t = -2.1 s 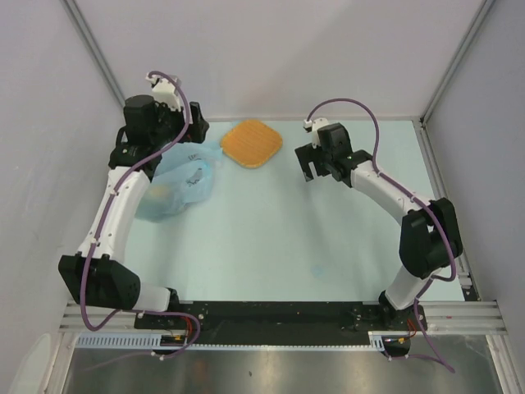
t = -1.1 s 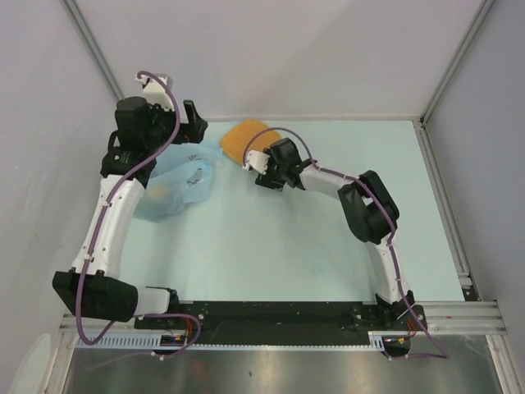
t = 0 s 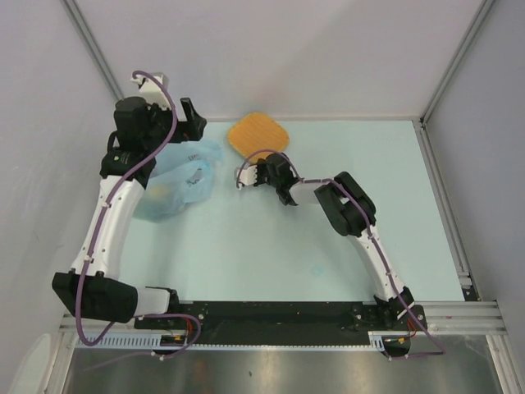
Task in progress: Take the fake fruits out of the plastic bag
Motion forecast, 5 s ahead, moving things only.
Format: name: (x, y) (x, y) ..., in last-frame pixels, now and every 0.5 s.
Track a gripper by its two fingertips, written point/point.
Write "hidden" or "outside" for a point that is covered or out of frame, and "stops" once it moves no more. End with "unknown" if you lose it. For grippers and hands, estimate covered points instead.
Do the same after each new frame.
orange woven tray: (258, 137) (286, 166) (296, 206) (293, 247) (293, 252) (293, 257) stops
light blue plastic bag: (167, 174) (167, 174) (167, 174) (167, 174) (167, 174) (167, 174) (167, 174) (171, 172) (237, 144) (276, 155) (270, 158)
yellow lemon: (158, 194) (158, 194) (158, 194) hidden hidden hidden hidden hidden (240, 172) hidden hidden
light green fruit: hidden hidden hidden hidden hidden hidden (125, 198) hidden (228, 191) (249, 194) hidden
robot's left gripper: (177, 121)/(205, 120) (184, 123)/(210, 122) (190, 132)/(215, 130) (199, 171)/(222, 167) (195, 170)/(219, 167) (193, 178)/(216, 182) (201, 183)/(224, 185) (215, 173)/(218, 173) (314, 138)/(314, 138) (260, 191)/(260, 191) (254, 199)/(254, 199)
robot's right gripper: (260, 161)/(260, 161) (289, 191)/(289, 191) (311, 231)/(311, 231) (316, 293)/(313, 290) (327, 307)/(313, 287) (326, 262)/(327, 237) (310, 206)/(329, 185) (316, 173)/(339, 159) (347, 146)/(372, 145) (331, 143)/(352, 137) (295, 147)/(315, 130)

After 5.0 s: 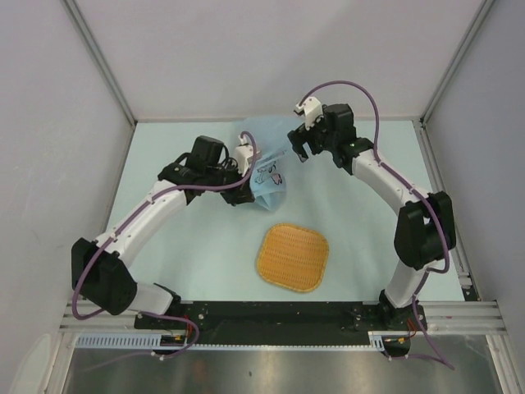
light blue plastic bag: (270, 158) (275, 156) (314, 129) (342, 145) (345, 149) (345, 148) (345, 149) (342, 152) stops
dark red apple: hidden hidden hidden (331, 136) (333, 150) (326, 147) (325, 146) (325, 149) (325, 146) (323, 144) (326, 151)
yellow lemon: hidden hidden (291, 170) (316, 147) (320, 153) (319, 155) (321, 157) (319, 160) (319, 161) (318, 162) (314, 163)
red berry bunch: hidden hidden hidden (352, 138) (352, 153) hidden hidden hidden (346, 152) stops
robot's left gripper: (254, 199)/(254, 199) (253, 197)/(253, 197) (291, 98)/(291, 98) (299, 148)/(299, 148) (303, 169)/(303, 169) (305, 159)/(305, 159) (306, 153)/(306, 153) (303, 148)/(303, 148) (303, 148)/(303, 148) (298, 142)/(305, 147) (286, 147)/(297, 153)
robot's right gripper: (295, 147)/(315, 130) (320, 142)/(330, 136) (375, 64)/(375, 64) (401, 130)/(401, 130) (357, 162)/(383, 150) (341, 148)/(341, 148) (338, 150)/(338, 150) (325, 186)/(325, 186) (346, 155)/(346, 155) (335, 138)/(349, 134) (315, 138)/(335, 131)

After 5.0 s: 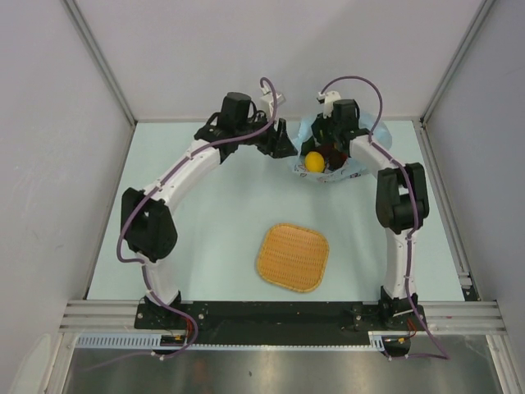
dark red apple: (326, 150) (327, 154) (327, 156) (326, 157) (325, 157) hidden hidden (297, 238) (292, 241) (306, 251) (300, 260)
robot's left gripper: (288, 146)/(297, 152) (283, 146)/(294, 153) (282, 147)/(293, 154) (280, 147)/(292, 154) (282, 147)/(292, 154) (257, 136)/(268, 148) (217, 150)/(233, 163) (211, 157)/(228, 170) (211, 157)/(228, 170) (213, 155)/(229, 168) (216, 139)/(237, 167)
robot's right gripper: (316, 136)/(335, 129) (311, 145)/(331, 138) (317, 154)/(334, 146) (320, 143)/(334, 136) (323, 151)/(336, 144) (296, 210)/(303, 194) (293, 245)/(293, 228) (296, 246)/(294, 229) (291, 250)/(288, 229) (276, 256)/(274, 229) (301, 192)/(315, 171)

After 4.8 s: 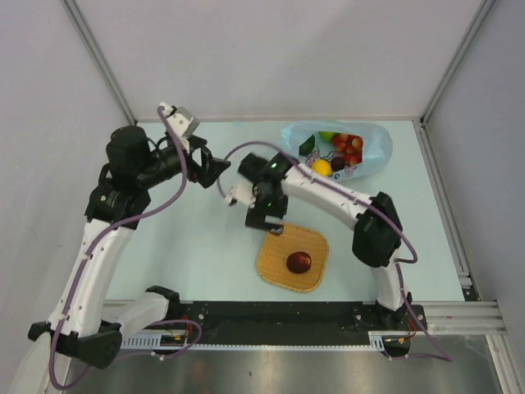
dark red apple: (299, 263) (302, 257) (303, 256) (301, 262) (298, 261) (290, 244) (287, 231) (286, 230) (286, 239) (289, 248) (294, 250)
robot's left gripper: (208, 142)/(229, 161) (271, 198)/(278, 226) (301, 235)/(303, 261) (310, 245)/(313, 267) (309, 255)/(311, 268) (296, 245)/(299, 257) (298, 220)/(303, 229) (292, 218)/(298, 225) (288, 223)/(296, 234) (281, 188)/(293, 206) (287, 147)/(299, 155)
robot's right gripper: (278, 233)/(282, 207) (344, 141)/(369, 132) (373, 127)/(404, 123) (393, 134)/(419, 140) (396, 136)/(420, 144) (396, 139)/(420, 147) (381, 144)/(407, 149) (369, 142)/(395, 143) (356, 134)/(382, 131) (337, 133)/(363, 123) (329, 132)/(349, 122)

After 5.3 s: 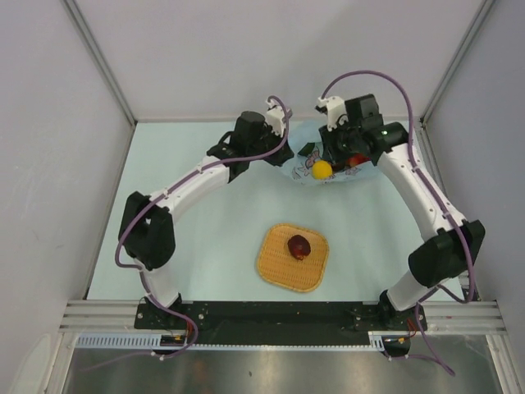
light blue plastic bag: (333, 154) (332, 164) (327, 175) (325, 173) (323, 167) (326, 150) (326, 151) (327, 158) (330, 163) stops
dark red apple: (299, 247) (289, 252) stops
yellow lemon: (322, 170) (318, 165) (314, 171) (313, 169) (312, 168) (312, 161) (320, 168) stops
dark green avocado: (307, 149) (303, 158) (300, 172) (300, 165) (299, 165) (299, 160) (301, 162) (299, 163) hidden hidden hidden
red berry bunch: (353, 154) (341, 169) hidden (341, 167) hidden hidden hidden hidden hidden hidden hidden
small dark plum: (338, 165) (333, 173) (329, 178) hidden (329, 178) hidden hidden hidden hidden hidden hidden
robot's left gripper: (293, 155)/(293, 155) (292, 159)/(292, 159) (286, 176)/(286, 176) (291, 173)/(291, 173) (294, 168)/(294, 168) (297, 173)/(297, 173) (299, 174)/(299, 174) (299, 180)/(299, 180) (300, 197)/(300, 197) stops
robot's right gripper: (325, 158)/(328, 156) (352, 197)/(355, 195) (330, 189)/(339, 185) (307, 165)/(323, 162) (304, 168)/(324, 167) (309, 158)/(320, 158) (318, 169)/(329, 167) (322, 167)/(322, 167) (325, 201)/(328, 200) (311, 167)/(328, 166) (307, 165)/(325, 166)

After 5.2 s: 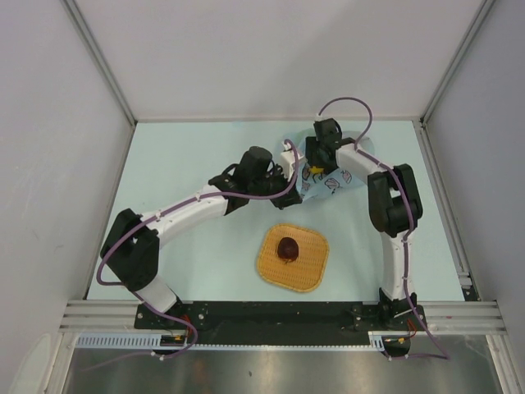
dark red apple: (288, 249) (288, 249) (288, 249) (288, 249) (282, 244) (277, 240) stops
yellow lemon: (317, 167) hidden (322, 169) (312, 236) (302, 250) (300, 245) (300, 241) stops
robot's left gripper: (302, 201)/(302, 201) (302, 199)/(302, 199) (299, 187)/(299, 187) (297, 189)/(297, 189) (296, 189)/(296, 189) (295, 191)/(295, 191) (295, 192)/(295, 192) (295, 191)/(295, 191) (295, 192)/(295, 192) (284, 191)/(284, 191) (285, 191)/(285, 191)
robot's right gripper: (310, 165)/(326, 165) (309, 161)/(320, 159) (322, 178)/(333, 173) (318, 247)/(322, 234) (311, 260)/(312, 247) (308, 252)/(310, 240) (306, 246)/(307, 233) (310, 244)/(314, 221) (315, 172)/(322, 166) (311, 181)/(321, 176) (299, 159)/(314, 154)

